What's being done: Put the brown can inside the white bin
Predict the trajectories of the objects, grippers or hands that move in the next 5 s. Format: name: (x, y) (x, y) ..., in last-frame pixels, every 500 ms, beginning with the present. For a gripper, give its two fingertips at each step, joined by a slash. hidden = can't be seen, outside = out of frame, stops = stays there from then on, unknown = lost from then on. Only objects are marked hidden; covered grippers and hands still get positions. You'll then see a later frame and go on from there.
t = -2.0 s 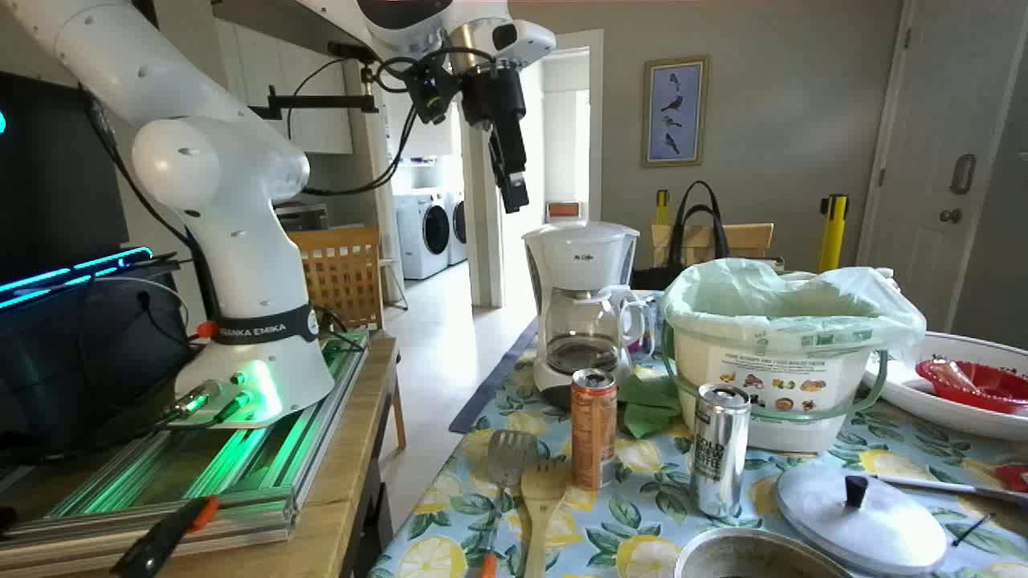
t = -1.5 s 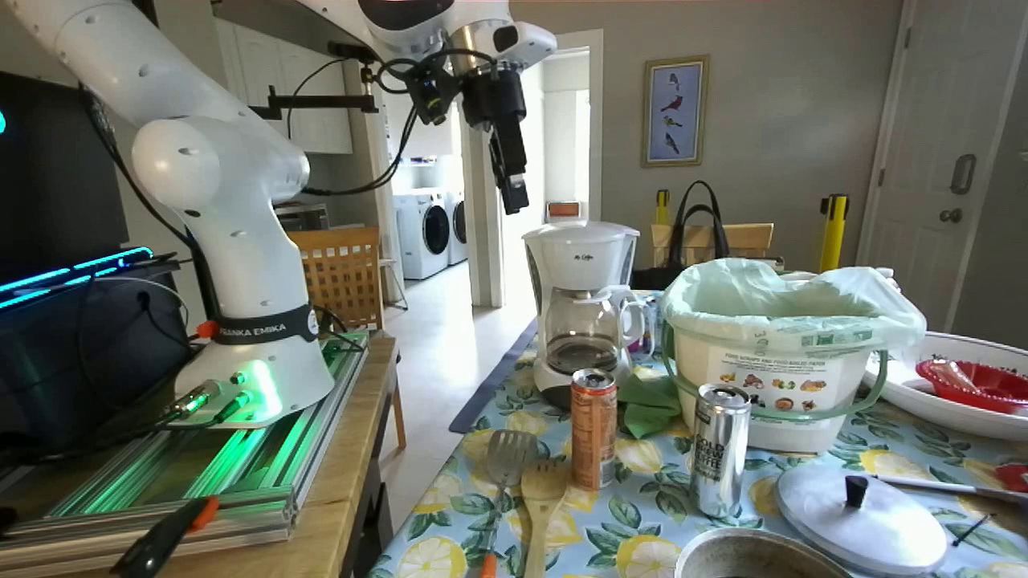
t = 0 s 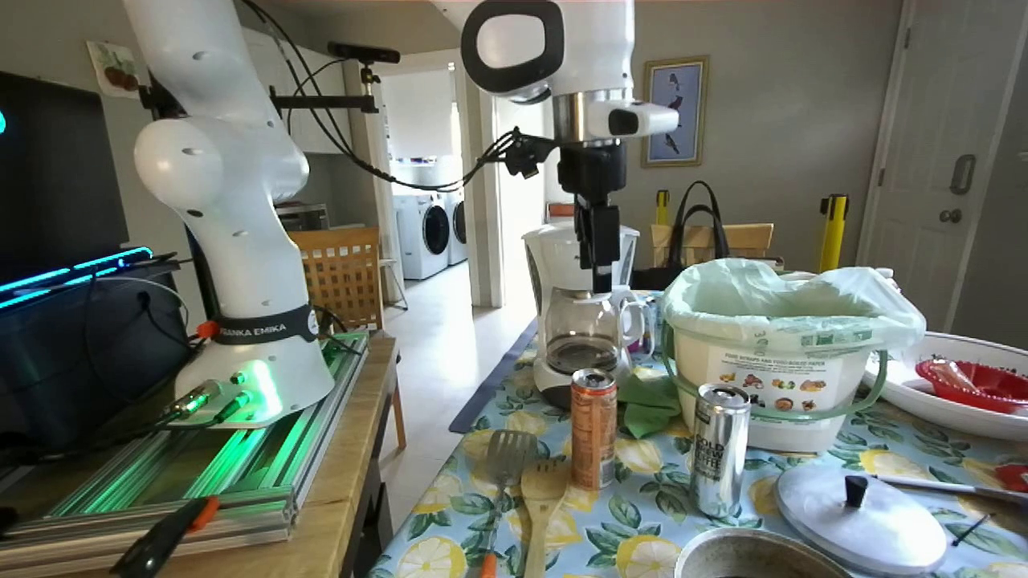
gripper: (602, 292)/(589, 271) (584, 333)/(582, 303) (583, 365)/(586, 328) (577, 378)/(581, 347) (581, 378)/(582, 368) (586, 378)/(587, 369) (587, 380)/(588, 371) stops

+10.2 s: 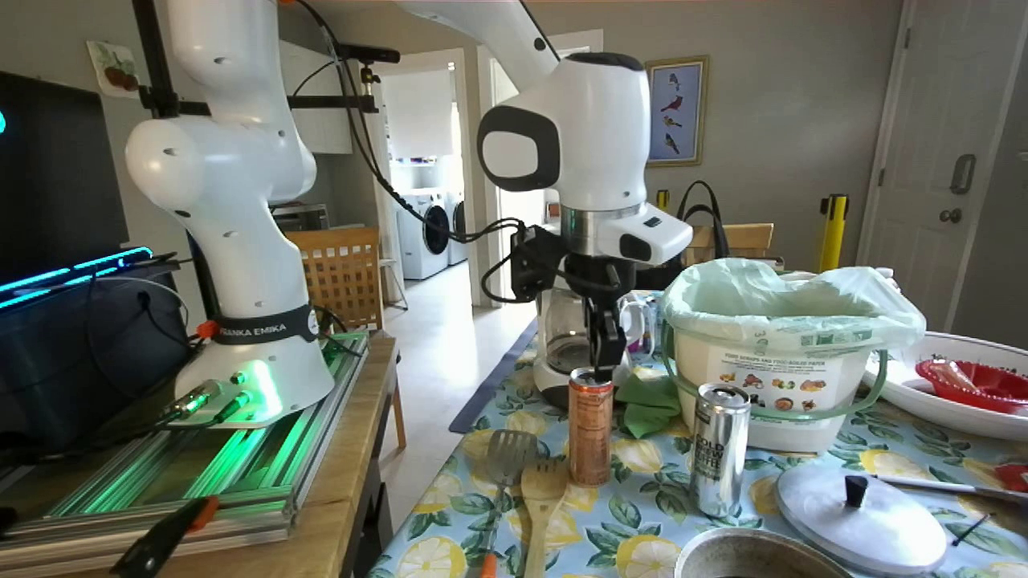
brown can: (589, 427) (590, 427) (591, 425) (595, 426) (608, 417) (625, 388) (649, 338) (680, 272) (707, 226) (719, 218) (718, 248)
gripper: (602, 381)/(597, 365) (599, 382)/(594, 368) (599, 374)/(598, 373) (599, 373)/(599, 372) (611, 351)/(610, 351) (619, 321)/(619, 321) (635, 272)/(634, 272) (665, 208)/(665, 208) (688, 155)/(688, 155) (702, 163)/(701, 163) (709, 197)/(708, 197)

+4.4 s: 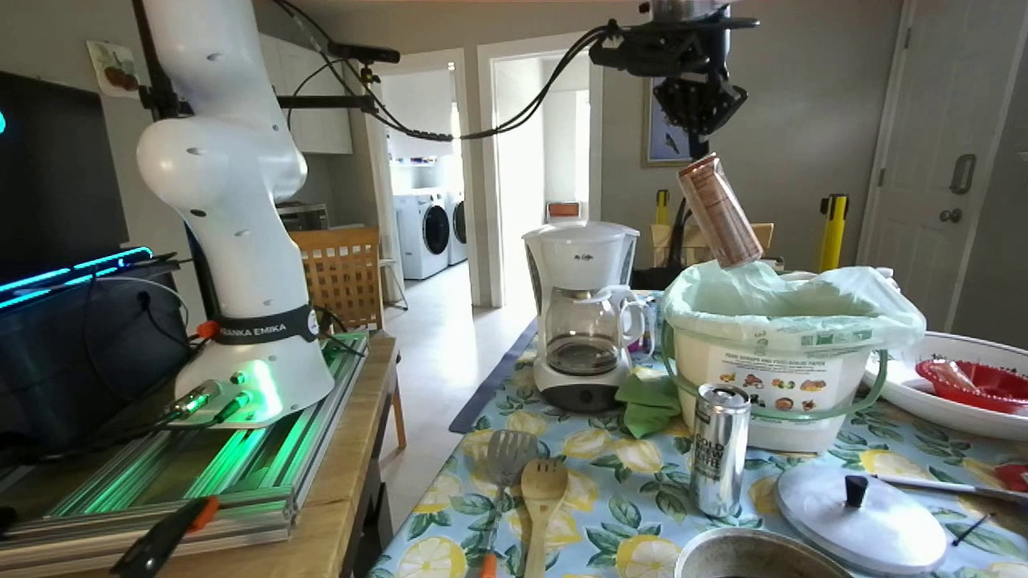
brown can: (720, 212) (719, 242) (717, 268) (714, 286) (711, 304) (708, 322) (705, 338) stops
gripper: (700, 157)/(699, 157) (709, 191)/(708, 190) (708, 217)/(707, 217) (709, 235)/(709, 234) (708, 250)/(707, 249) (705, 272)/(704, 272) (704, 290)/(703, 290) (711, 304)/(698, 292) (729, 298)/(691, 269) (712, 275)/(670, 245) (677, 263)/(646, 241)

